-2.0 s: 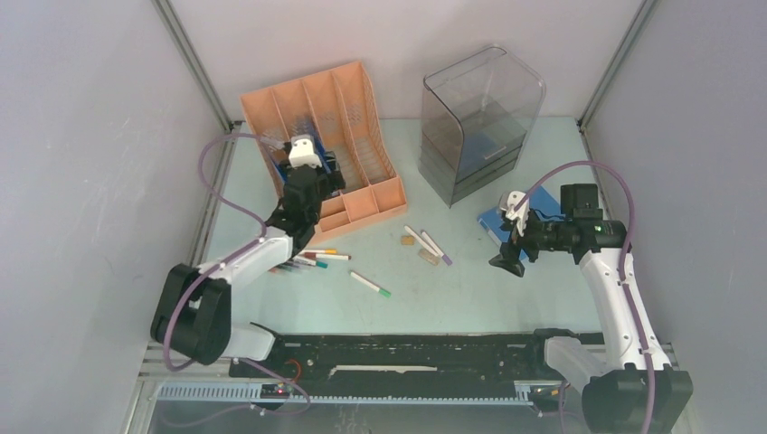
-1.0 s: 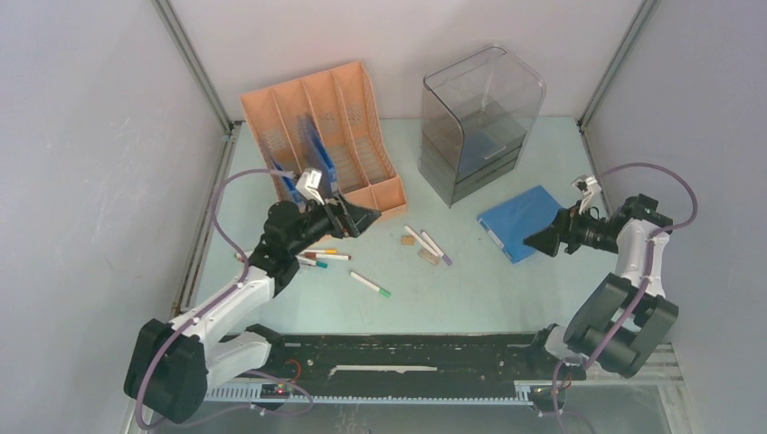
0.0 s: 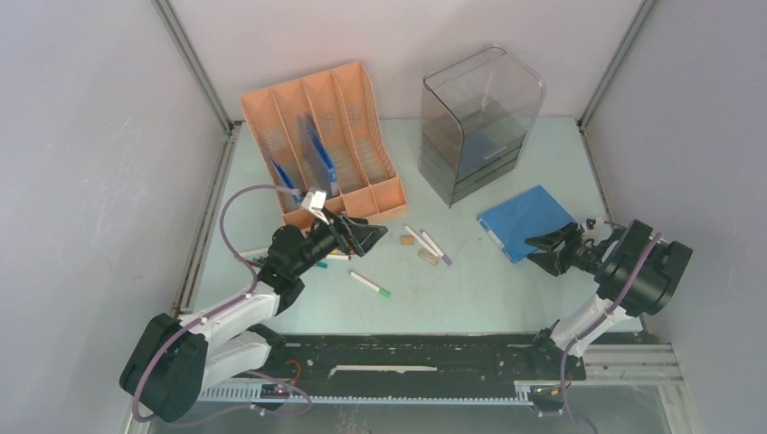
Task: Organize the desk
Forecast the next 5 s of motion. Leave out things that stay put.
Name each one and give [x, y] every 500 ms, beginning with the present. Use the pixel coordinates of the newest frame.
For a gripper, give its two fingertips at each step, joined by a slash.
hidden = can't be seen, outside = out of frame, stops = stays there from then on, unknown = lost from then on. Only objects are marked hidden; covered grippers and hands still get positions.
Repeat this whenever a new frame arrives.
blue folder: [525, 223] [526, 222] [527, 220] [527, 219] [524, 218] [519, 215] [513, 210] [506, 209] [495, 208] [472, 216] [445, 227]
robot's left gripper: [368, 221]/[386, 228] [374, 223]/[391, 231] [382, 224]/[397, 232] [413, 227]/[422, 229] [448, 234]/[456, 226] [461, 237]/[468, 222] [468, 241]/[473, 221] [477, 232]/[482, 211] [480, 218]/[480, 216] [463, 227]/[464, 226] [434, 246]/[436, 245]
robot's right gripper: [527, 239]/[529, 253] [524, 240]/[525, 249] [523, 244]/[523, 244] [528, 240]/[528, 240] [528, 233]/[528, 233] [521, 230]/[521, 230] [515, 229]/[515, 229] [511, 229]/[511, 229] [505, 232]/[505, 232] [508, 229]/[507, 230] [524, 228]/[529, 221]

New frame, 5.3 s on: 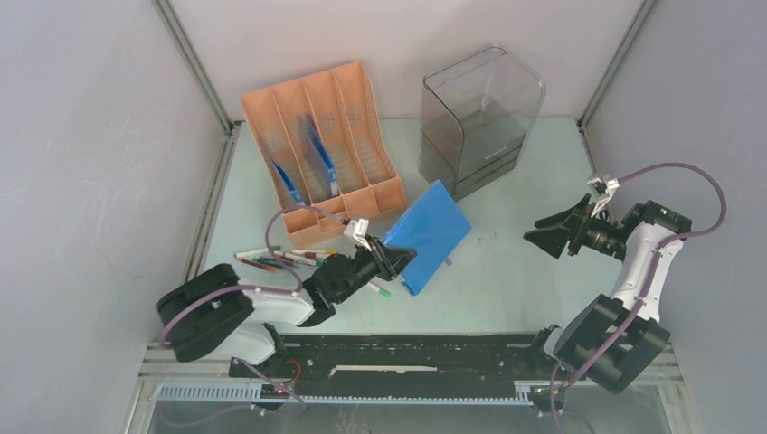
blue folder: [427, 235] [369, 217] [357, 190] [345, 163] [334, 136] [341, 129] [343, 131] [342, 136] [338, 142] [335, 151] [334, 156]
robot's left gripper: [413, 250]/[415, 251] [362, 236]/[366, 237] [331, 197]/[335, 196] [339, 163]/[343, 162] [338, 154]/[342, 153] [342, 143]/[346, 142] [344, 145]/[347, 145] [346, 149]/[349, 148] [338, 152]/[358, 146] [354, 157]/[386, 157] [340, 182]/[369, 184]
robot's right gripper: [526, 233]/[536, 222] [508, 239]/[521, 219] [508, 237]/[524, 222] [508, 238]/[523, 222] [507, 238]/[523, 223] [507, 238]/[523, 223] [507, 239]/[523, 223] [506, 239]/[523, 224] [506, 240]/[523, 224] [505, 240]/[522, 223] [507, 231]/[525, 213]

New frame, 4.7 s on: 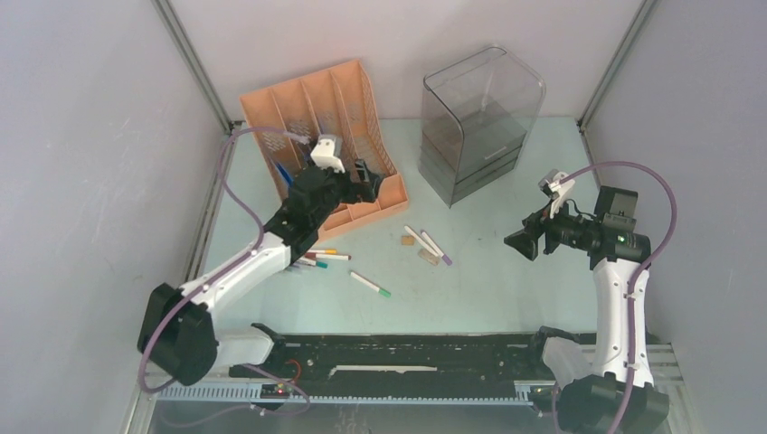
robot's left gripper: [350, 172]/[381, 175] [339, 196]/[366, 198] [342, 211]/[364, 215] [347, 212]/[366, 217] [349, 214]/[367, 219] [351, 215]/[369, 219] [354, 217]/[372, 221] [362, 217]/[379, 221] [402, 207]/[418, 216] [439, 193]/[452, 199] [453, 175]/[467, 178]
robot's right gripper: [505, 238]/[522, 222] [510, 206]/[534, 183] [501, 178]/[518, 173] [504, 156]/[508, 165] [503, 145]/[504, 154] [500, 149]/[500, 152] [500, 147]/[500, 148] [500, 149]/[500, 149] [505, 159]/[505, 159] stops

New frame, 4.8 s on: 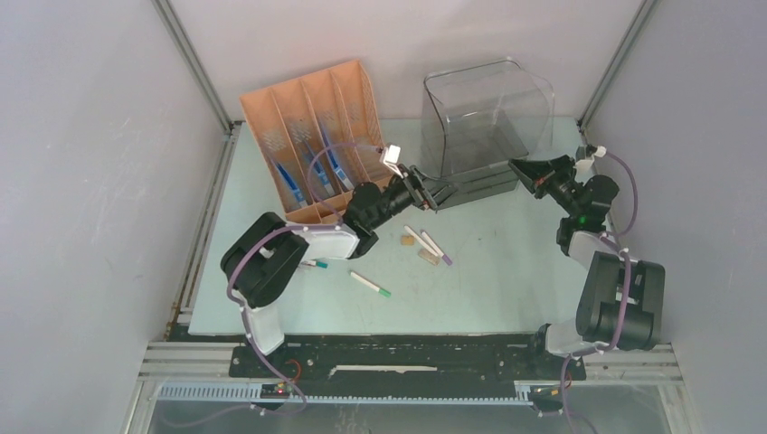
clear lidded drawer box: [484, 131] [484, 131] [484, 131] [483, 133] [480, 138] [479, 140] stops
robot's left gripper: [449, 181]/[462, 184] [458, 168]/[471, 170] [466, 166]/[468, 166] [461, 165]/[461, 165] [449, 165]/[449, 165] [445, 163]/[445, 163] [444, 162]/[444, 162] [433, 162]/[437, 166] [369, 193]/[392, 199] [362, 224]/[387, 231] [387, 227]/[411, 240]
robot's right gripper: [510, 161]/[510, 161] [511, 161]/[511, 161] [512, 159]/[512, 159] [515, 169]/[521, 170] [537, 177]/[546, 176] [530, 159]/[539, 156] [530, 148]/[533, 147] stops

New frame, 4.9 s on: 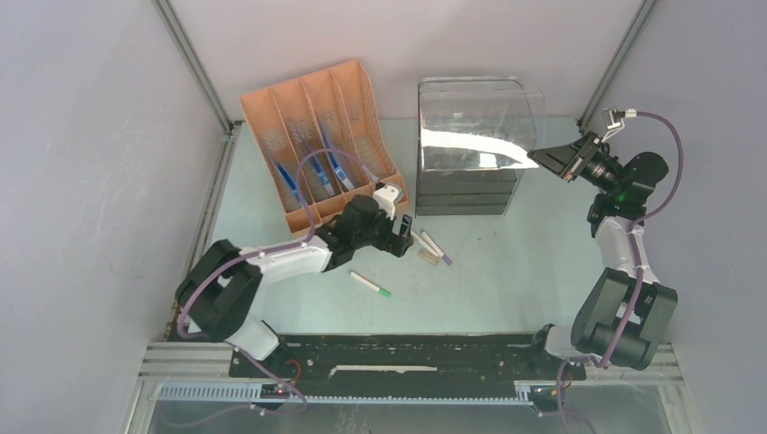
small brown eraser: [407, 240] hidden hidden hidden hidden [424, 221] [433, 205] [441, 187] [443, 177] [452, 176] [463, 182]
robot's left gripper: [386, 227]/[411, 240] [400, 232]/[418, 240] [402, 238]/[415, 244] [404, 237]/[413, 241] [400, 243]/[408, 246] [412, 230]/[419, 233] [433, 203]/[440, 208] [440, 177]/[449, 180] [442, 165]/[452, 165] [430, 170]/[456, 173] [424, 187]/[456, 198]

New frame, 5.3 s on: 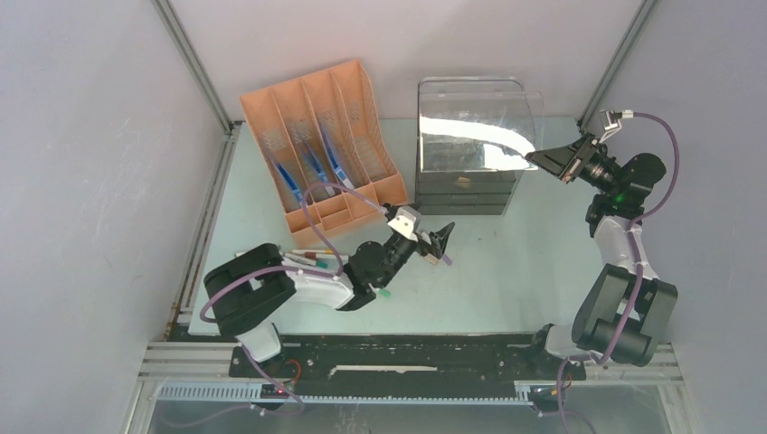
robot's left gripper: [423, 203]/[453, 222] [429, 228]/[455, 249] [433, 238]/[459, 258] [424, 249]/[451, 267] [422, 248]/[448, 264] [417, 249]/[442, 263] [420, 249]/[440, 261] [425, 251]/[435, 256] [422, 238]/[433, 243] [434, 206]/[438, 207] [428, 205]/[439, 208]

